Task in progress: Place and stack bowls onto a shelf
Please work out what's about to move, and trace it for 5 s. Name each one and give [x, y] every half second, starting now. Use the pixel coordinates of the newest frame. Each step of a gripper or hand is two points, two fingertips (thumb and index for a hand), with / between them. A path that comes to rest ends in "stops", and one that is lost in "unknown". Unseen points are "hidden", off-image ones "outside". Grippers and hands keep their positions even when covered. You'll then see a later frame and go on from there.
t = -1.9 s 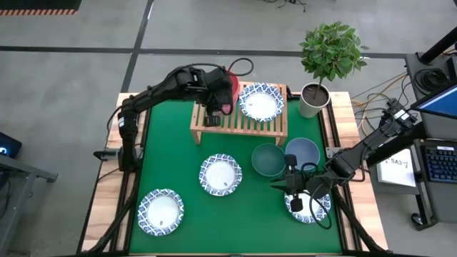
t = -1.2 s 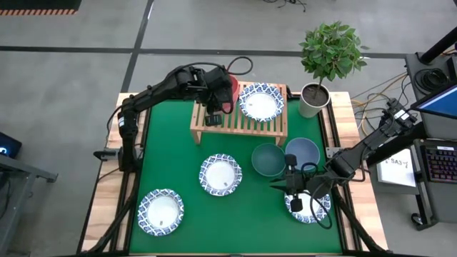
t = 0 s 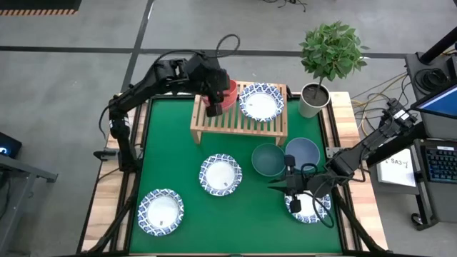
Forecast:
robot's left gripper: [228, 87]/[229, 93] [229, 89]/[229, 90] [225, 86]/[225, 86] [223, 96]/[223, 96] [235, 90]/[235, 90] [237, 97]/[237, 97] [238, 106]/[238, 106] [223, 166]/[223, 166] [207, 183]/[207, 183] stops
robot's right gripper: [268, 187]/[268, 184] [267, 187]/[267, 185] [268, 187]/[267, 185] [268, 187]/[267, 185] [267, 187]/[267, 184] [268, 187]/[267, 184] [268, 187]/[268, 184] [267, 186]/[267, 183] [263, 179]/[263, 177] [252, 175]/[253, 173] [243, 178]/[243, 176]

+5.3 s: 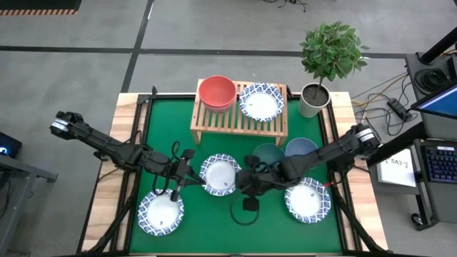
robot's right gripper: [236, 185]/[236, 183] [236, 186]/[237, 184] [240, 190]/[240, 188] [256, 196]/[256, 191] [282, 189]/[284, 180] [292, 176]/[295, 168] [295, 187]/[296, 180] [293, 192]/[291, 185] [292, 188]/[291, 182] [292, 190]/[290, 184] [290, 188]/[290, 188]

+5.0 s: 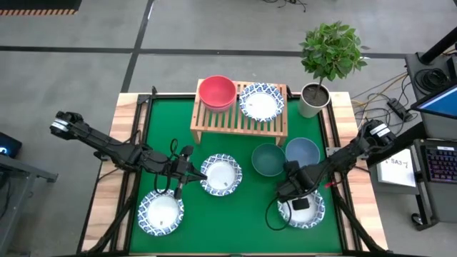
blue patterned paper plate: [301, 206] [273, 207] [260, 207] [256, 172] [256, 112] [259, 98] stops
robot's left gripper: [207, 178]/[207, 178] [207, 178]/[207, 178] [209, 176]/[209, 176] [209, 170]/[209, 170] [210, 167]/[210, 167] [210, 167]/[210, 167] [210, 167]/[210, 167] [211, 168]/[211, 168] [215, 178]/[215, 178] [218, 184]/[218, 184] [213, 191]/[213, 193]
robot's right gripper: [290, 188]/[290, 188] [272, 187]/[272, 187] [259, 187]/[259, 187] [261, 150]/[261, 150] [269, 91]/[269, 91] [269, 81]/[269, 81] [268, 82]/[270, 79] [267, 86]/[271, 81] [262, 128]/[262, 125] [272, 165]/[271, 162] [275, 175]/[274, 173]

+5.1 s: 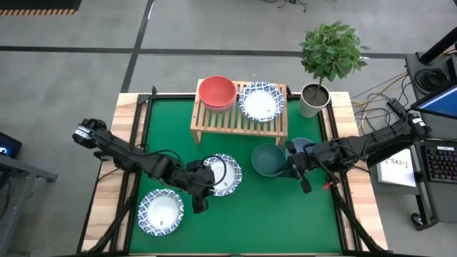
green bowl: [269, 160] [269, 160] [269, 160] [269, 160] [268, 160] [266, 161] [255, 158] [211, 94] [211, 87] [218, 91] [218, 92]
robot's left gripper: [214, 189]/[214, 193] [249, 177]/[250, 184] [261, 170]/[262, 176] [267, 172]/[267, 179] [267, 172]/[268, 178] [268, 179]/[268, 179] [253, 177]/[253, 177] [219, 111]/[219, 111] [217, 103]/[218, 103] [224, 104]/[225, 105] [224, 98]/[226, 105]
robot's right gripper: [275, 176]/[275, 173] [281, 178]/[280, 176] [290, 179]/[289, 176] stops

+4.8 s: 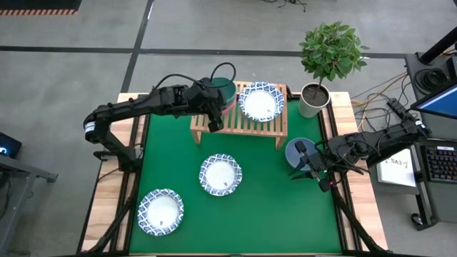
robot's left gripper: [224, 102]/[225, 107] [221, 101]/[223, 108] [210, 128]/[212, 135] [212, 165]/[213, 173] [211, 166]/[211, 173] [207, 166]/[207, 173] [208, 169]/[209, 177] [216, 189]/[217, 195] [218, 194]/[218, 200] [218, 190]/[219, 200] [218, 187]/[219, 197]
robot's right gripper: [290, 179]/[289, 177] [290, 179]/[288, 177] [287, 179]/[286, 177] [267, 161]/[266, 159] [234, 118]/[234, 116] [220, 103]/[221, 101] [230, 111]/[231, 109] [261, 159]/[261, 157] [274, 168]/[273, 166] stops

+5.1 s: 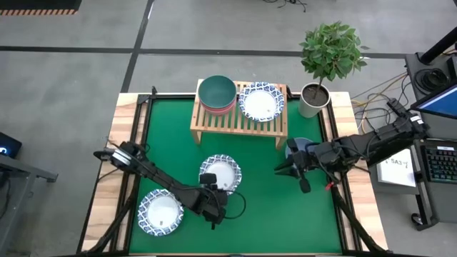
blue patterned paper plate: [220, 176] [235, 176] [252, 141] [263, 112] [264, 100] [264, 101] stops
hand of first passerby on the left: outside outside outside outside outside outside outside [9, 84]/[17, 79] [60, 73]/[66, 71] [125, 59]/[127, 62] [190, 45]/[188, 53]
robot's left gripper: [219, 189]/[219, 196] [234, 193]/[234, 193] [254, 161]/[254, 161] [264, 128]/[264, 128] [266, 114]/[266, 115] [266, 104]/[268, 111] [267, 99]/[270, 110] [276, 121]/[276, 129] [270, 114]/[271, 117] [270, 122]/[270, 125] [274, 125]/[274, 128]
robot's right gripper: [275, 173]/[274, 171] [282, 186]/[281, 184] [290, 191]/[289, 188] stops

